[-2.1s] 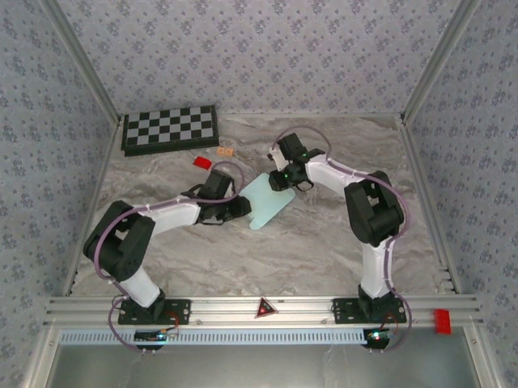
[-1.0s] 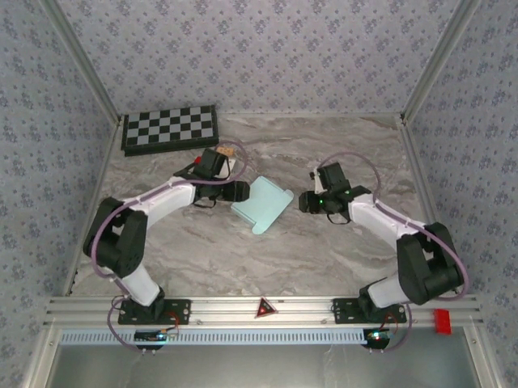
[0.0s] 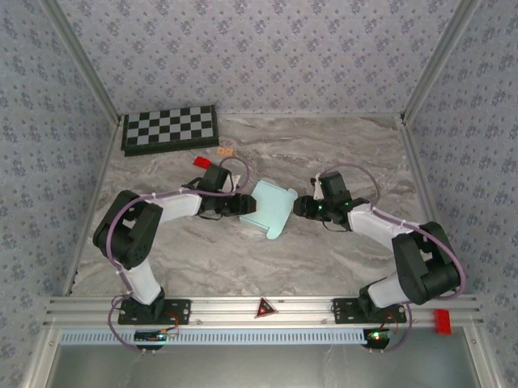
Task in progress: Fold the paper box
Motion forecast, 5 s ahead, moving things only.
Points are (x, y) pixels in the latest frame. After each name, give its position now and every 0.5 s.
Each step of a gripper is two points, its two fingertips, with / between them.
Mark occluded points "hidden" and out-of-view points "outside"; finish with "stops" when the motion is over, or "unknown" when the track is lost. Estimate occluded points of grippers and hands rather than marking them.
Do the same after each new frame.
light blue paper box: (270, 209) (271, 209) (272, 209) (273, 209) (270, 203) (268, 197) (266, 193) (265, 192) (264, 192) stops
robot's left gripper: (244, 210)/(255, 208) (251, 211)/(262, 208) (252, 203)/(260, 201) (252, 205)/(259, 204) (251, 203)/(258, 201) (252, 198)/(259, 195) (250, 200)/(257, 197) (242, 198)/(250, 194) (234, 192)/(244, 188) (234, 185)/(247, 183) (235, 185)/(247, 183)
robot's right gripper: (296, 207)/(305, 209) (290, 207)/(301, 211) (285, 206)/(293, 210) (280, 206)/(287, 210) (278, 206)/(285, 209) (274, 200)/(282, 202) (263, 184)/(270, 185) (262, 178)/(272, 179) (284, 197)/(292, 197) (273, 216)/(281, 216) (265, 214)/(273, 215)

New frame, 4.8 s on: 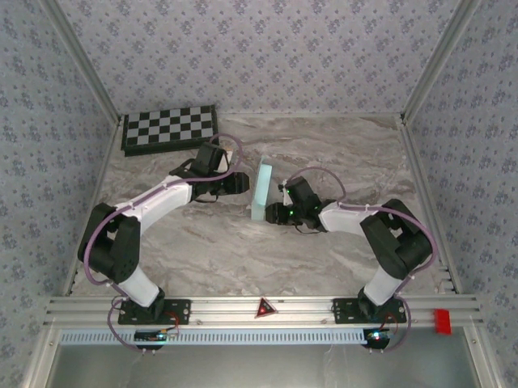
light blue paper box: (261, 190) (261, 190) (261, 190) (260, 189) (260, 188) (260, 188) (260, 188) (259, 188) (260, 191) (264, 197) (266, 201)
robot's left gripper: (235, 186)/(247, 184) (235, 184)/(247, 182) (235, 184)/(247, 183) (235, 184)/(247, 183) (235, 183)/(247, 182) (233, 175)/(248, 175) (245, 170)/(265, 174) (249, 181)/(266, 189) (253, 181)/(265, 191) (258, 183)/(266, 196) (263, 190)/(264, 206)
robot's right gripper: (267, 215)/(275, 216) (272, 204)/(281, 205) (267, 178)/(278, 181) (263, 181)/(273, 184) (262, 180)/(272, 183) (262, 178)/(273, 182) (291, 178)/(303, 182) (317, 189)/(329, 194) (318, 191)/(330, 197) (319, 194)/(332, 200) (321, 195)/(333, 201)

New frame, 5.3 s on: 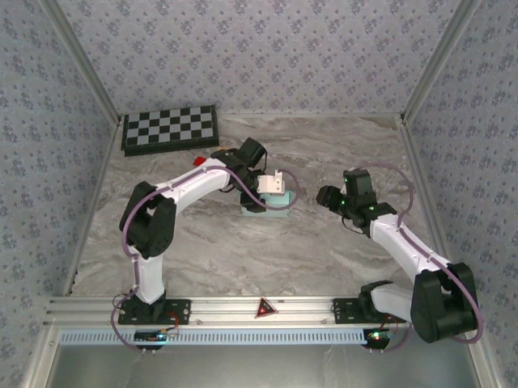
robot's left gripper: (264, 191)/(264, 207) (261, 183)/(262, 204) (234, 166)/(247, 186) (216, 182)/(234, 191) (227, 193)/(239, 196) (235, 192)/(241, 194) stops
robot's right gripper: (322, 195)/(334, 201) (320, 192)/(333, 195) (309, 188)/(322, 186) (292, 197)/(303, 192) (291, 197)/(301, 194) (291, 196)/(299, 193) (292, 195)/(298, 194) (291, 194)/(294, 193) (289, 192)/(292, 192) stops

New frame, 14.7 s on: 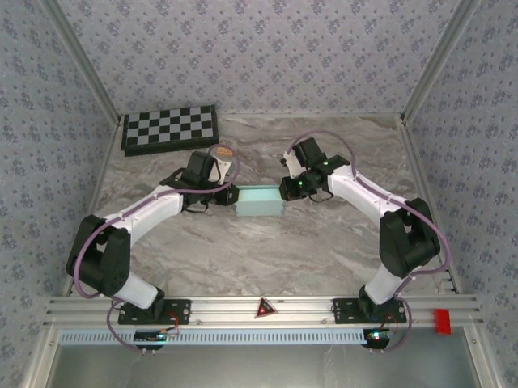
robot's left gripper: (234, 195)/(238, 195) (235, 195)/(238, 196) (236, 196)/(239, 197) (236, 196)/(239, 197) (236, 196)/(240, 197) (236, 196)/(240, 197) (236, 196)/(240, 197) (235, 196)/(241, 198) (233, 197)/(241, 199) (229, 193)/(242, 196) (221, 184)/(236, 186)
robot's right gripper: (283, 195)/(284, 195) (282, 198)/(285, 197) (281, 199)/(287, 198) (282, 199)/(288, 197) (286, 198)/(286, 198) (286, 198)/(286, 198) (286, 199)/(286, 198) (284, 197)/(286, 196) (281, 198)/(287, 197) (280, 196)/(290, 194) (279, 187)/(289, 186)

